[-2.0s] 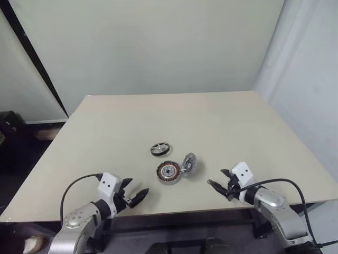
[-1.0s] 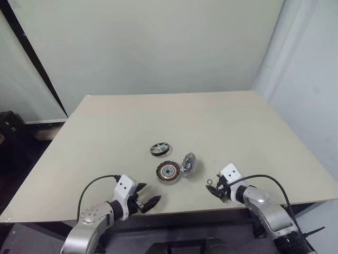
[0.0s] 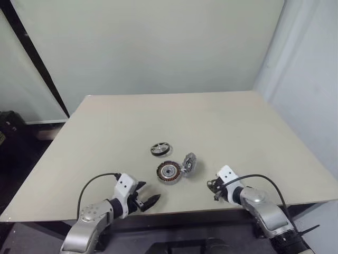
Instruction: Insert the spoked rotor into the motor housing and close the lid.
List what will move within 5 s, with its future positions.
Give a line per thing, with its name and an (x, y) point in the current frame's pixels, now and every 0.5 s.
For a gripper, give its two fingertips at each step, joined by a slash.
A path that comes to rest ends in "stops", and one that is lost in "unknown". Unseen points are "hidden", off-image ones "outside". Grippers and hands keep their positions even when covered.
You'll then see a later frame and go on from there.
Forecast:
left gripper: (146, 183)/(161, 194) (144, 180)/(158, 192) (141, 179)/(155, 190) (139, 177)/(153, 188) (138, 179)/(153, 189) (138, 177)/(154, 187) stops
right gripper: (208, 185)/(212, 181) (196, 180)/(199, 177) (177, 175)/(181, 171) (160, 171)/(163, 167) (163, 171)/(166, 167) stops

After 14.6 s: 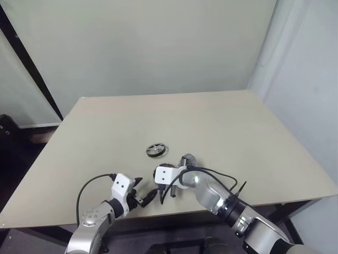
spoked rotor: (156, 150) (156, 150) (156, 150) (156, 150) (156, 150) (156, 150) (156, 150) (156, 150) (157, 150) (160, 148) (148, 146)
left gripper: (143, 178)/(158, 188) (136, 178)/(153, 187) (135, 179)/(153, 188) (137, 177)/(154, 186) (137, 177)/(154, 187) (136, 168)/(153, 177) (144, 159)/(157, 164) (154, 148)/(163, 150) (157, 146)/(160, 148) (154, 145)/(155, 147) (139, 143)/(140, 146)
right gripper: (164, 176)/(167, 172) (163, 175)/(166, 171) (163, 175)/(166, 171) (164, 174)/(167, 170) (164, 176)/(167, 171) (161, 171)/(170, 163) (171, 169)/(182, 160) (180, 168)/(192, 158) (182, 169)/(193, 159) (182, 170)/(194, 160) (183, 171)/(194, 161)

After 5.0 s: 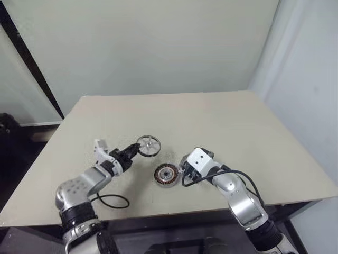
spoked rotor: (148, 146) (157, 161) (165, 169) (167, 173) (167, 174) (166, 175) (165, 175) hidden hidden hidden hidden
grey motor lid: (188, 166) (187, 165) (187, 165) (187, 165) (189, 168) (189, 169) (187, 169) (164, 174) stops
left gripper: (139, 143)/(140, 146) (148, 158)/(149, 161) (156, 166)/(157, 169) (160, 165)/(162, 168) (157, 150)/(158, 152) (146, 157)/(148, 159) (140, 169)/(141, 171) (138, 171)/(138, 173) (138, 175)/(138, 177) (137, 180)/(138, 182) (134, 186)/(134, 188)
right gripper: (183, 171)/(194, 161) (185, 172)/(196, 163) (185, 173)/(196, 164) (185, 173)/(196, 164) (185, 173)/(196, 164) (191, 169)/(198, 161) (201, 174)/(206, 168) (163, 176)/(174, 165) (162, 178)/(173, 164) (160, 179)/(173, 163) (160, 180)/(169, 165)

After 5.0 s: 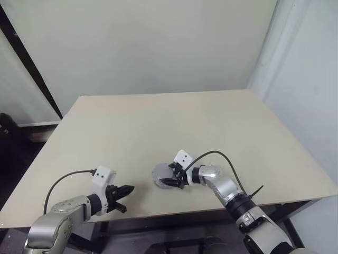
left gripper: (134, 186)/(134, 188) (136, 186)/(136, 188) (140, 187)/(140, 189) (143, 188)/(143, 189) (143, 187)/(144, 188) (144, 186)/(144, 187) (145, 186)/(146, 187) (146, 186)/(147, 188) (147, 185)/(148, 186) stops

